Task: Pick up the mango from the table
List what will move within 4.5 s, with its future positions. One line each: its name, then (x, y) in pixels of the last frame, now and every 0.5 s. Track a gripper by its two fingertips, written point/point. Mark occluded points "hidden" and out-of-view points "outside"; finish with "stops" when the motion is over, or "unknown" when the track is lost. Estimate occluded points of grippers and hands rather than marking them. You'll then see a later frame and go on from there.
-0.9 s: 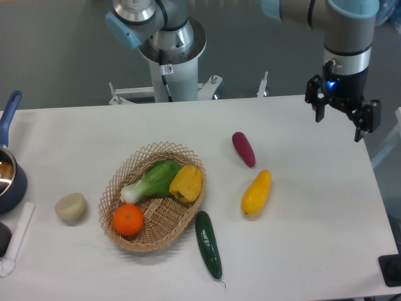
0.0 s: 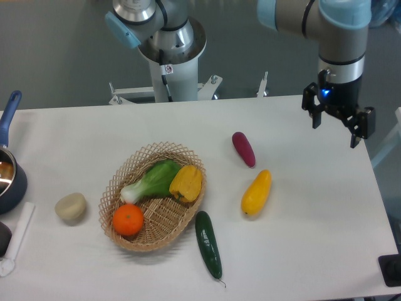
yellow mango: (256, 193) (256, 193) (256, 193) (256, 193) (256, 193) (256, 193) (255, 193) (262, 191) (289, 167) (313, 126)
gripper: (351, 144)/(316, 126) (339, 155)/(302, 142) (306, 183)/(270, 170) (293, 191)/(259, 179) (279, 197)/(248, 184) (271, 198)/(241, 184) (270, 197)/(241, 184) (264, 195)/(253, 190) (299, 172)/(288, 167) (322, 122)/(311, 117)

